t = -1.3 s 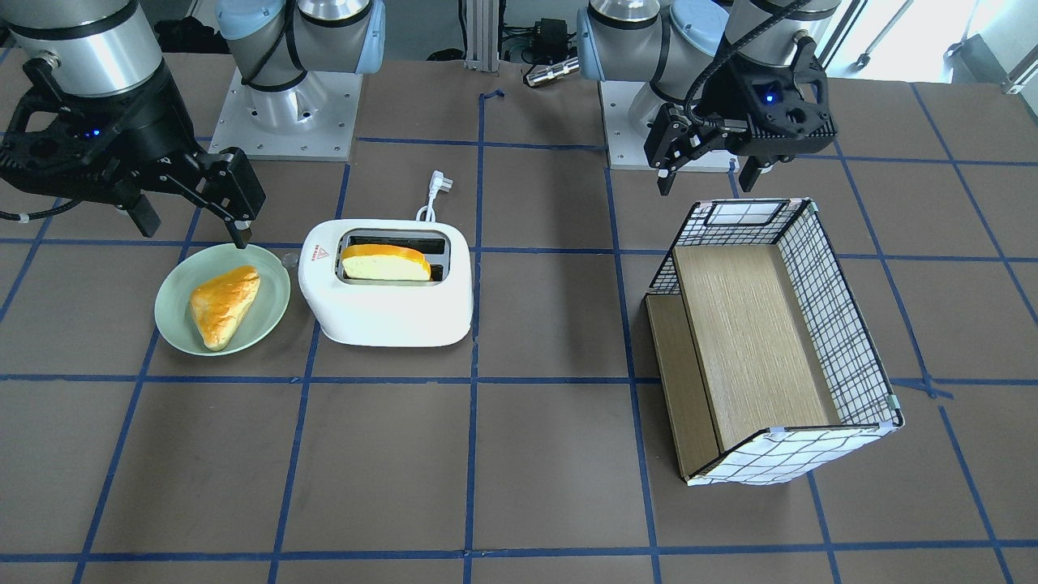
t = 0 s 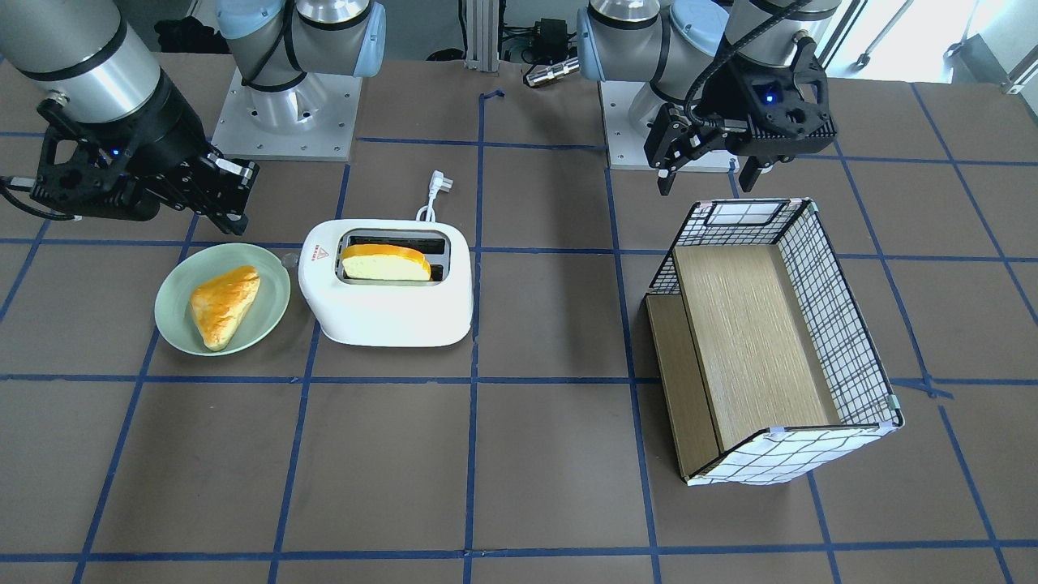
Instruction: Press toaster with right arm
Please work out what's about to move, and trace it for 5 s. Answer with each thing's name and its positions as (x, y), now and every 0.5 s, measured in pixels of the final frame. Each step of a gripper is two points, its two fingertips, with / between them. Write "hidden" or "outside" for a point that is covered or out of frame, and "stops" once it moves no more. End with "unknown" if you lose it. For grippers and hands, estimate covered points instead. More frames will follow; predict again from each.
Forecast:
left gripper: (242, 229)/(235, 229) (260, 239)/(255, 241) (279, 249)/(276, 253) (290, 257)/(288, 262) (298, 263)/(297, 270) (295, 266)/(294, 272) (298, 269)/(296, 276) (301, 272)/(299, 279) (301, 274)/(299, 282) (284, 270)/(281, 277) (267, 266)/(264, 273)

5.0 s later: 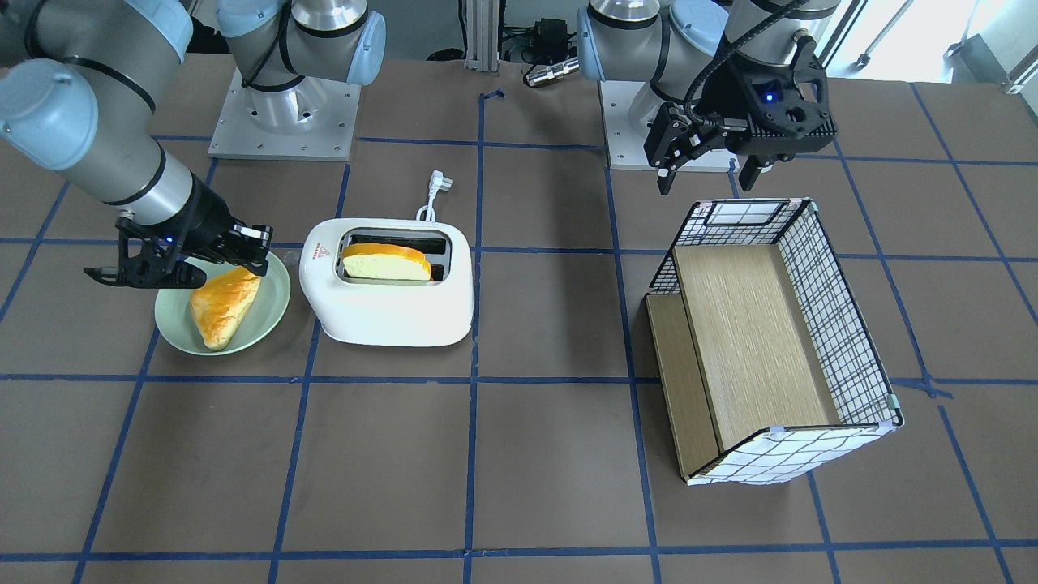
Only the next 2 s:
left gripper: (266, 266)/(263, 273) (265, 246)/(225, 245) (265, 226)/(187, 217) (264, 218)/(166, 204) (263, 221)/(164, 206)

